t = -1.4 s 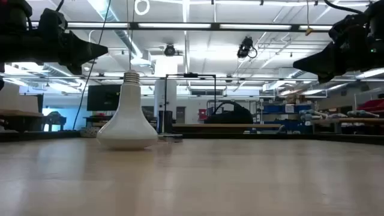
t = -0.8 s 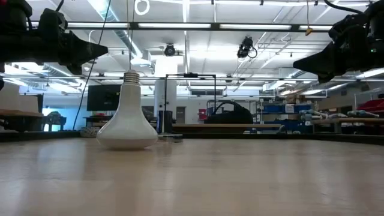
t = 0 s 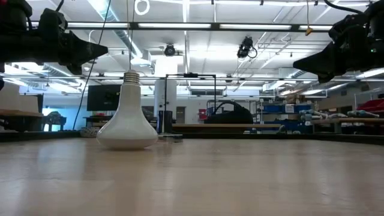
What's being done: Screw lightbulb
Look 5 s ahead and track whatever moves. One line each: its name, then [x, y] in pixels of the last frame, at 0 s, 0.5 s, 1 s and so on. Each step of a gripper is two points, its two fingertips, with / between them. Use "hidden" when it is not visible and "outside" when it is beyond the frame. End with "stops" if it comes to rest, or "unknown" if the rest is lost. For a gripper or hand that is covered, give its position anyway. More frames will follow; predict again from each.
robot's left gripper: [108, 55]/[108, 55] [108, 55]/[108, 55] [108, 55]/[108, 55] [108, 55]/[108, 55] [108, 55]/[108, 55] [108, 55]/[108, 55] [107, 53]/[107, 53] [106, 42]/[105, 42] [107, 48]/[107, 48] [111, 61]/[111, 61] [113, 66]/[113, 66]
robot's right gripper: [293, 65]/[293, 66] [293, 65]/[293, 66] [293, 59]/[292, 61] [296, 30]/[295, 32] [284, 26]/[283, 28] [252, 3]/[250, 8] [204, 21]/[203, 32] [157, 46]/[161, 61] [133, 79]/[144, 92] [111, 87]/[125, 99] [111, 84]/[118, 90]

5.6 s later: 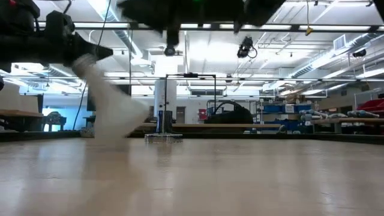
white light bulb: [110, 102] [28, 121] [26, 121] [27, 121] [33, 121] [38, 121] [24, 120] [13, 119] [6, 119] [6, 119] [14, 119]
robot's left gripper: [113, 56]/[113, 56] [112, 53]/[112, 53] [116, 50]/[116, 50] [117, 80]/[117, 80] [116, 87]/[116, 87] [113, 92]/[113, 92] [108, 85]/[108, 85] [80, 68]/[80, 68] [12, 60]/[12, 60] outside [4, 117]/outside
robot's right gripper: [120, 1]/[125, 10] outside [154, 13]/[155, 13] [68, 28]/[69, 30] [15, 63]/[16, 65] [108, 99]/[109, 99] [92, 59]/[93, 59] [104, 63]/[104, 64] [127, 80]/[127, 80] [134, 84]/[134, 84] [138, 86]/[138, 87]

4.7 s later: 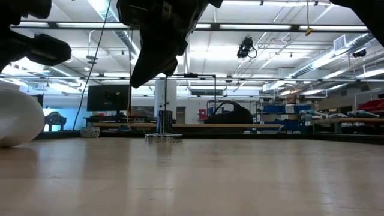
white light bulb: [8, 119] [17, 119] [27, 120] [39, 121] [48, 122] [54, 122] [58, 122] [65, 122] [101, 122] [144, 122] [185, 122]
robot's left gripper: outside [15, 119]/outside [21, 118]/outside outside outside outside outside [9, 154]/[9, 154] [90, 130]/[90, 130] [147, 102]/[147, 102] [150, 101]/[150, 101]
robot's right gripper: [134, 84]/[134, 85] [139, 87]/[139, 87] [144, 89]/[144, 89] [158, 95]/[158, 96] [181, 111]/[181, 111] [190, 100]/[190, 100] [203, 52]/[203, 52] [222, 65]/[222, 65] [219, 58]/[219, 58] [222, 60]/[222, 60] [230, 60]/[230, 60]

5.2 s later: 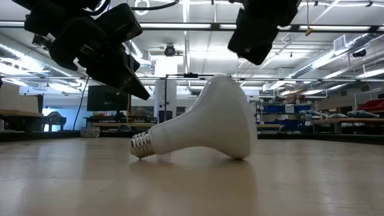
white light bulb: [202, 122] [181, 116] [6, 102] [0, 128] [17, 124] [56, 121] [76, 122] [83, 122] [89, 121] [94, 121] [97, 122]
robot's left gripper: [150, 101]/[150, 101] [150, 101]/[150, 101] [150, 100]/[150, 100] [105, 71]/[105, 71] [38, 71]/[38, 71] [25, 92]/[25, 92] [26, 104]/[26, 104] [27, 144]/[27, 144] [71, 148]/[71, 148] [101, 140]/[101, 140] [112, 133]/[112, 133]
robot's right gripper: [233, 49]/[233, 49] [239, 43]/[238, 43] [223, 39]/[223, 39] [195, 27]/[195, 27] [124, 61]/[126, 66] [66, 97]/[84, 109] [89, 122]/[110, 129] [99, 120]/[118, 126] [119, 130]/[136, 135] [102, 113]/[121, 124] [103, 118]/[124, 126]

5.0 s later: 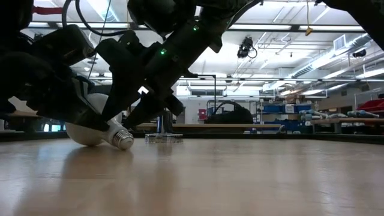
white light bulb: [97, 122] [99, 122] [97, 122] [92, 122] [93, 122] [107, 115] [115, 77] [123, 40] [130, 28] [137, 23] [144, 26]
robot's left gripper: [112, 133]/[112, 133] [104, 120]/[104, 120] [91, 60]/[91, 60] [78, 105]/[78, 105] [79, 110]/[79, 110] [82, 115]/[82, 115] [94, 98]/[94, 98] [108, 14]/[108, 14] [106, 4]/[106, 4] [116, 7]/[116, 7] [127, 26]/[127, 26]
robot's right gripper: [103, 118]/[124, 126] [105, 119]/[125, 126] [103, 117]/[123, 124] [98, 120]/[118, 126] [93, 143]/[113, 145] [101, 141]/[116, 141] [111, 140]/[120, 141] [118, 65]/[124, 72] [133, 18]/[139, 25] [130, 17]/[135, 24] [139, 44]/[143, 50]

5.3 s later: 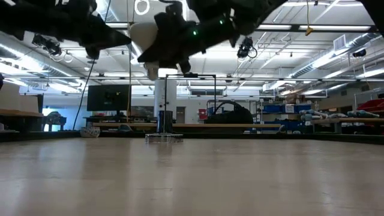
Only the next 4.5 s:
white light bulb: [148, 47] [173, 68] [174, 81] [173, 82] [163, 83] [166, 91] [162, 85] stops
robot's left gripper: [131, 43]/[131, 43] [134, 58]/[134, 58] [144, 73]/[144, 73] [145, 71]/[145, 71] [145, 70]/[145, 70] [145, 69]/[145, 69] [147, 57]/[147, 57] [161, 51]/[161, 51] [169, 70]/[169, 70] [168, 70]/[168, 70]
robot's right gripper: [140, 62]/[145, 67] [160, 79]/[167, 83] [163, 90]/[170, 93] [162, 90]/[168, 94] [153, 93]/[160, 95] [156, 102]/[163, 104] [151, 105]/[158, 108] [150, 106]/[157, 109] [151, 107]/[158, 109] [153, 104]/[163, 108]

